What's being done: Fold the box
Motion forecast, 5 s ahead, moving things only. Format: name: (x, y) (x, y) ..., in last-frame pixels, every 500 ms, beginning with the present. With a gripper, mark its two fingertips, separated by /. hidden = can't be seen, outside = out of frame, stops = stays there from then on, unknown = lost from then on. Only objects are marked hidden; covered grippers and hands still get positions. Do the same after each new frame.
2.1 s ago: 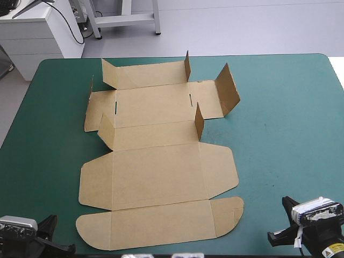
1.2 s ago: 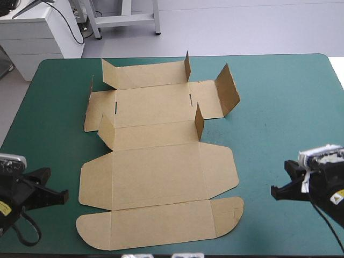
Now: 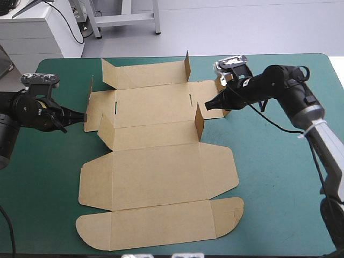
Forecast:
brown cardboard box: (159, 153) (159, 153) (159, 153) (159, 153) (172, 157) (167, 163) (161, 174) (159, 179) stops
left gripper: (51, 108)/(57, 110) (50, 114)/(56, 116) (49, 118)/(56, 120) (49, 118)/(56, 120) (50, 119)/(56, 121) (50, 119)/(56, 121) (50, 119)/(56, 121) (50, 119)/(56, 121) (50, 119)/(56, 121) (49, 120)/(56, 121) (48, 122)/(54, 123)
right gripper: (214, 102)/(233, 97) (203, 111)/(221, 108) (197, 118)/(212, 117) (201, 124)/(205, 124) (207, 124)/(211, 122) (187, 119)/(190, 117) (171, 125)/(172, 122) (167, 130)/(168, 126) (168, 130)/(170, 119) (188, 117)/(194, 100) (223, 103)/(235, 86)

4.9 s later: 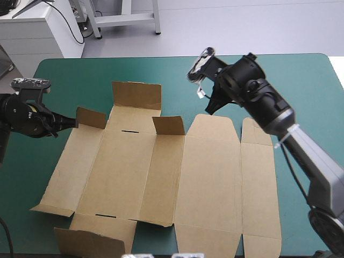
brown cardboard box: (159, 180) (159, 180) (159, 180) (159, 180) (159, 180) (159, 180) (159, 180) (159, 180) (167, 180) (169, 180) (170, 180)
left gripper: (48, 120)/(55, 121) (46, 128)/(52, 129) (48, 137)/(55, 139) (53, 146)/(58, 143) (18, 145)/(26, 141) (26, 150)/(33, 143) (33, 158)/(51, 147) (52, 169)/(69, 160) (68, 173)/(75, 169) (85, 170)/(89, 167) (91, 171)/(94, 168)
right gripper: (211, 101)/(220, 82) (265, 111)/(282, 101) (257, 129)/(269, 124) (255, 128)/(264, 123) (254, 127)/(263, 123) (253, 128)/(262, 124) (253, 128)/(262, 124) (253, 129)/(261, 125) (251, 130)/(260, 126) stops

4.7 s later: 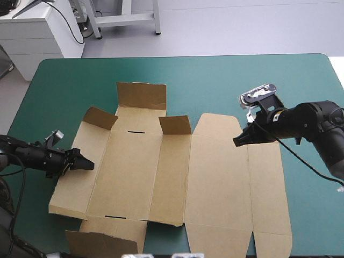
brown cardboard box: (169, 180) (171, 180) (166, 178) (156, 174) (158, 156) (173, 162) (173, 170) (179, 170) (183, 171) (185, 173) (186, 174)
left gripper: (91, 169)/(94, 166) (91, 172)/(94, 169) (86, 169)/(89, 167) (77, 162)/(81, 160) (88, 122)/(92, 121) (127, 101)/(129, 104) (163, 93)/(163, 98) (167, 94)/(167, 100) (173, 100)/(173, 106) (179, 107)/(179, 113) (180, 108)/(180, 113)
right gripper: (250, 131)/(259, 127) (250, 132)/(258, 128) (249, 133)/(258, 128) (249, 133)/(258, 129) (248, 132)/(256, 128) (251, 128)/(258, 124) (264, 127)/(269, 124) (268, 127)/(272, 124) (270, 127)/(274, 124) (270, 124)/(274, 121) (268, 118)/(273, 116)

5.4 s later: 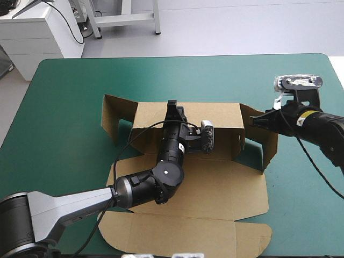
right gripper: (266, 113)/(270, 110) (261, 92)/(266, 90) (256, 104)/(260, 102) (251, 117)/(255, 114) (245, 130)/(248, 128) (241, 128)/(243, 126) (241, 146)/(243, 143) (240, 149)/(242, 145) (240, 151)/(241, 147) (234, 151)/(234, 147) (230, 148)/(230, 144)

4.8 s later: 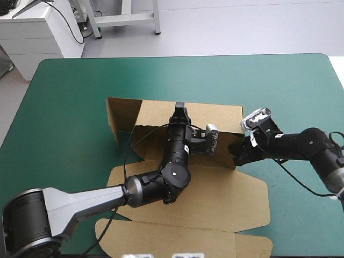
brown cardboard box: (183, 177) (190, 177) (196, 177) (200, 177) (210, 172) (214, 168) (212, 166) (202, 171) (194, 178) (192, 181) (194, 181)
left gripper: (184, 109)/(184, 115) (185, 109)/(185, 115) (186, 108)/(186, 114) (189, 104)/(188, 118) (194, 111)/(194, 132) (199, 123)/(201, 145) (148, 89)/(180, 94) (68, 60)/(102, 75) (15, 69)/(36, 75) (24, 77)/(31, 79) (26, 80)/(33, 82)
right gripper: (229, 151)/(228, 147) (232, 143)/(232, 139) (236, 135)/(236, 131) (238, 130)/(239, 126) (240, 120)/(241, 115) (243, 112)/(245, 108) (244, 109)/(247, 105) (233, 112)/(237, 109) (233, 123)/(239, 121) (235, 129)/(240, 128) (229, 126)/(235, 125)

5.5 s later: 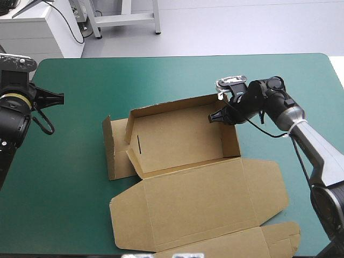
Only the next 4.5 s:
brown cardboard box: (197, 181) (196, 176) (196, 175) (196, 175) (196, 175) (197, 177) (198, 170) (199, 148) (193, 137) (189, 132)
left gripper: (27, 83)/(34, 84) (33, 88)/(40, 89) (35, 101)/(41, 103) (38, 113)/(44, 115) (39, 117)/(45, 119) (39, 117)/(45, 118) (40, 119)/(44, 117) (72, 101)/(74, 99) (109, 93)/(110, 90) (117, 90)/(118, 87)
right gripper: (224, 122)/(230, 121) (213, 109)/(229, 108) (223, 101)/(239, 102) (222, 113)/(237, 110) (218, 124)/(229, 121) (219, 126)/(225, 124) (224, 116)/(229, 114) (238, 96)/(244, 95) (241, 86)/(246, 84) (237, 81)/(243, 79)

